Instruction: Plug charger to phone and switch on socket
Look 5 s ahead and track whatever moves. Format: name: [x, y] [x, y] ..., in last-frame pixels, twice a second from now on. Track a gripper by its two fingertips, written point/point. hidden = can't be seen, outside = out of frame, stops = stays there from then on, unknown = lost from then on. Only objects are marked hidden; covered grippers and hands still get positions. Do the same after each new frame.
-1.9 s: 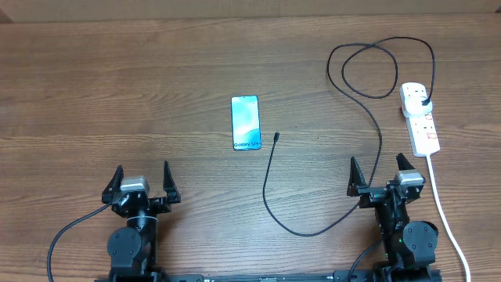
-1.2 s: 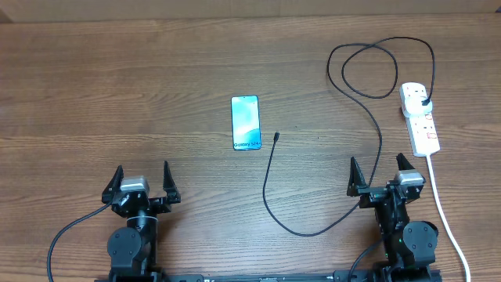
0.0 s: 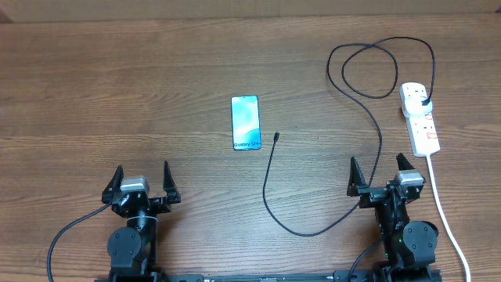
robot's left gripper: [122, 169]/[165, 164] [122, 169]/[165, 164] [122, 169]/[165, 164] [122, 169]/[165, 164] [122, 169]/[165, 164] [122, 169]/[165, 164] [123, 169]/[165, 164] [123, 169]/[165, 164] [129, 160]/[171, 159] [132, 148]/[180, 166] [164, 92]/[205, 109]

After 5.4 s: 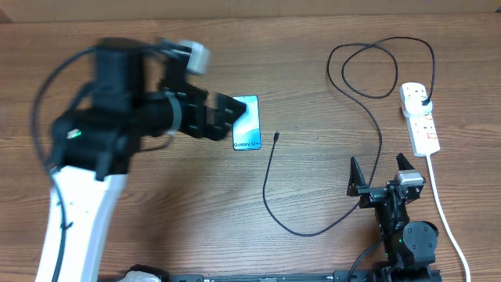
robot's left gripper: [207, 98]/[244, 109] [223, 99]/[266, 107] [231, 113]/[271, 108] [227, 125]/[262, 120] [233, 114]/[267, 110] [229, 114]/[263, 111] [231, 118]/[265, 117] [230, 119]/[264, 118] [228, 123]/[262, 122] stops

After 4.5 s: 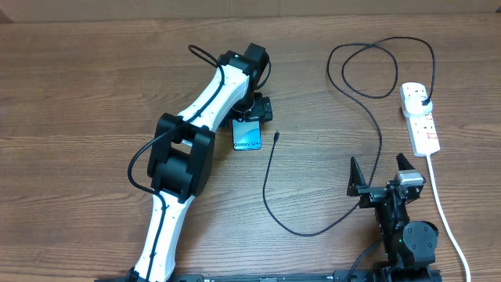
robot's left gripper: [229, 126]/[262, 121] [229, 127]/[263, 122] [229, 129]/[263, 123] [230, 129]/[263, 123] [233, 128]/[259, 124] [234, 128]/[259, 124] [234, 129]/[259, 126] [235, 125]/[260, 124] [234, 119]/[258, 118] [229, 115]/[261, 114] [232, 114]/[257, 114]

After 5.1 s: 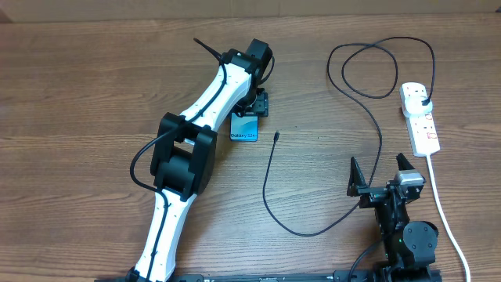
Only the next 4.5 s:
blue-screen smartphone: [244, 114] [244, 105] [258, 109] [262, 92] [264, 78] [258, 74] stops
robot's left gripper: [232, 114]/[257, 114] [231, 107]/[257, 105] [250, 115]/[270, 99] [260, 97]/[269, 73] [262, 87]/[266, 59] [258, 84]/[262, 55] stops

